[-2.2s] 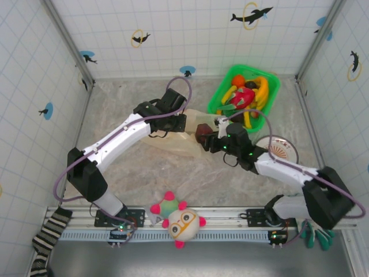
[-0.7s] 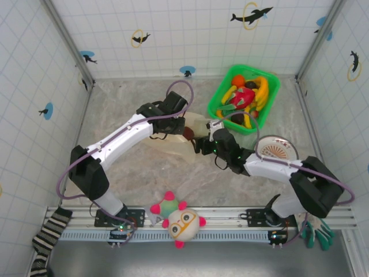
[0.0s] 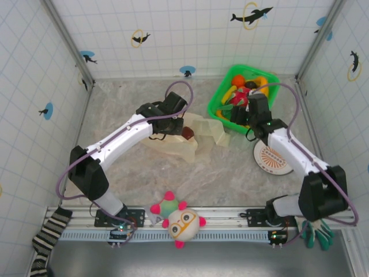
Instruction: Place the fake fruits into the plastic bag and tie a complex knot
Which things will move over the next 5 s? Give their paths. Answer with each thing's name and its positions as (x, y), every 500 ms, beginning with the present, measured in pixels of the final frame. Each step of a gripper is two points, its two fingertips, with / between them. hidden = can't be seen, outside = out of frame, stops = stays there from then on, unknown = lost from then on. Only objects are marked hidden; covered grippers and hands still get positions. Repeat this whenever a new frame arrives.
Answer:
dark brown round fruit: (237, 118) (237, 118) (236, 118) (238, 113) (240, 109) (242, 109) (213, 128) (190, 135) (184, 135) hidden hidden
robot's right gripper: (232, 111)/(251, 113) (233, 118)/(248, 120) (230, 114)/(244, 116) (232, 116)/(243, 118) (236, 108)/(247, 109) (237, 107)/(248, 108) (206, 127)/(216, 126) (180, 132)/(190, 130) (174, 130)/(187, 128) (175, 129)/(193, 125) (183, 134)/(201, 130)

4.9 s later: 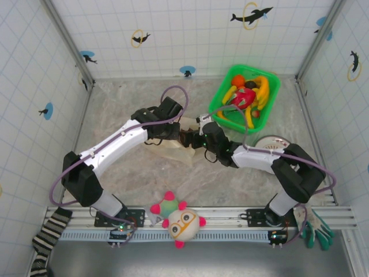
red dragon fruit: (240, 99) (240, 99) (240, 99) (240, 100) (241, 100) (241, 100) (244, 101) (254, 105) stops
green basket of fake fruit: (244, 99) (244, 99) (244, 99) (244, 99) (245, 99) (245, 99) (247, 101) (257, 103) stops
robot's right gripper: (181, 133)/(198, 129) (198, 130)/(217, 126) (228, 112)/(249, 112) (236, 103)/(256, 107) (234, 85)/(253, 90) (234, 106)/(253, 110) (242, 119)/(262, 123) (265, 121)/(285, 126) (259, 109)/(279, 115) (249, 99)/(267, 107) (250, 96)/(267, 105)

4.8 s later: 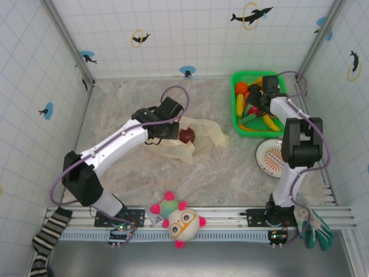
red dragon fruit: (255, 107) (255, 105) (255, 105) (260, 101) (265, 98) (262, 100) (247, 109) (219, 125) (194, 130) (190, 137) (186, 137)
robot's right gripper: (250, 98)/(267, 107) (249, 96)/(266, 105) (250, 98)/(265, 105) (255, 93)/(271, 100) (258, 93)/(275, 99) (262, 87)/(280, 91) (258, 91)/(277, 93) (214, 127)/(230, 120) (190, 136)/(205, 125) (185, 143)/(200, 130) (178, 142)/(192, 129)

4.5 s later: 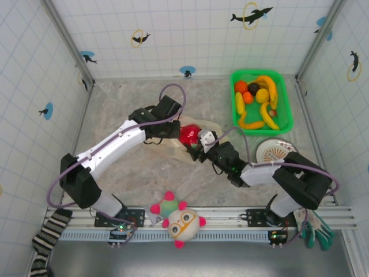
translucent beige plastic bag: (183, 139) (184, 138) (184, 137) (184, 137) (184, 138) (183, 138) (183, 138) (183, 138) (178, 132) (172, 126) (173, 128)
dark red apple: hidden hidden hidden hidden (189, 128) (189, 128) (189, 128) (189, 128) (184, 127) (180, 125) (184, 126)
red dragon fruit: (190, 137) (186, 137) (183, 137) (181, 138) (184, 139) (186, 139) (186, 139) (186, 139) (177, 136) (169, 133) (172, 132)
robot's left gripper: (172, 131)/(173, 131) (175, 130)/(175, 130) (174, 129)/(174, 129) (171, 130)/(172, 130) (168, 131)/(168, 131) (168, 132)/(168, 132) (169, 132)/(169, 132) (169, 132)/(169, 132) (166, 129)/(166, 129) (150, 107)/(159, 106) (134, 126)/(146, 124)
robot's right gripper: (185, 143)/(200, 130) (178, 142)/(192, 129) (173, 135)/(187, 123) (169, 134)/(185, 121) (173, 135)/(188, 122) (196, 140)/(211, 126) (209, 142)/(222, 133) (207, 146)/(214, 143) (204, 135)/(204, 135) (196, 98)/(196, 98) (195, 96)/(196, 96)

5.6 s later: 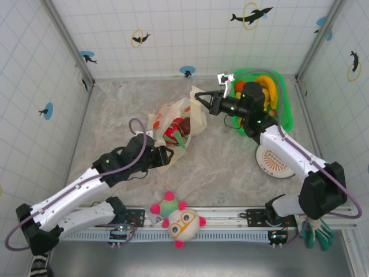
translucent beige plastic bag: (175, 129) (175, 128) (178, 126) (181, 124) (189, 123) (199, 123) (204, 123) stops
red dragon fruit: (175, 132) (176, 132) hidden hidden hidden (198, 136) stops
robot's left gripper: (161, 155)/(172, 152) (167, 157)/(179, 155) (171, 155)/(177, 153) (173, 132)/(173, 131) (154, 92)/(154, 92) (175, 106)/(175, 106) (177, 94)/(177, 94) (177, 94)/(177, 94) (178, 94)/(179, 94) stops
robot's right gripper: (196, 95)/(196, 95) (196, 95)/(196, 95) (197, 96)/(197, 96) (206, 92)/(207, 92) (216, 73)/(216, 73) (229, 87)/(230, 87) (251, 82)/(272, 75) (205, 106)/(217, 89) (208, 97)/(215, 80) (195, 104)/(197, 89) (191, 102)/(191, 99)

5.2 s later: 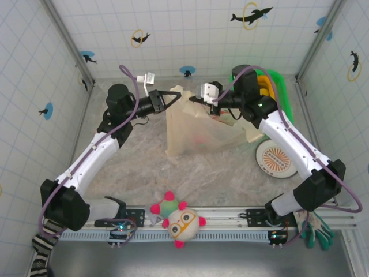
translucent beige plastic bag: (205, 123) (207, 126) (210, 129) (210, 132) (210, 134) (210, 136) (210, 133) stops
red dragon fruit: (201, 136) hidden hidden (212, 132) (209, 136) (207, 135) (213, 132) stops
robot's left gripper: (180, 95)/(180, 95) (159, 102)/(164, 101) (149, 92)/(159, 95) (167, 112)/(180, 125) (169, 112)/(181, 124) (176, 114)/(183, 122) (182, 111)/(182, 112) stops
robot's right gripper: (190, 100)/(190, 99) (191, 77)/(191, 77) (193, 73)/(194, 69) (227, 117)/(237, 93) (207, 136)/(207, 108) (192, 136)/(190, 108) (212, 127)/(219, 99) (211, 124)/(217, 101) (211, 122)/(214, 98) (201, 135)/(201, 115) (198, 140)/(195, 124)

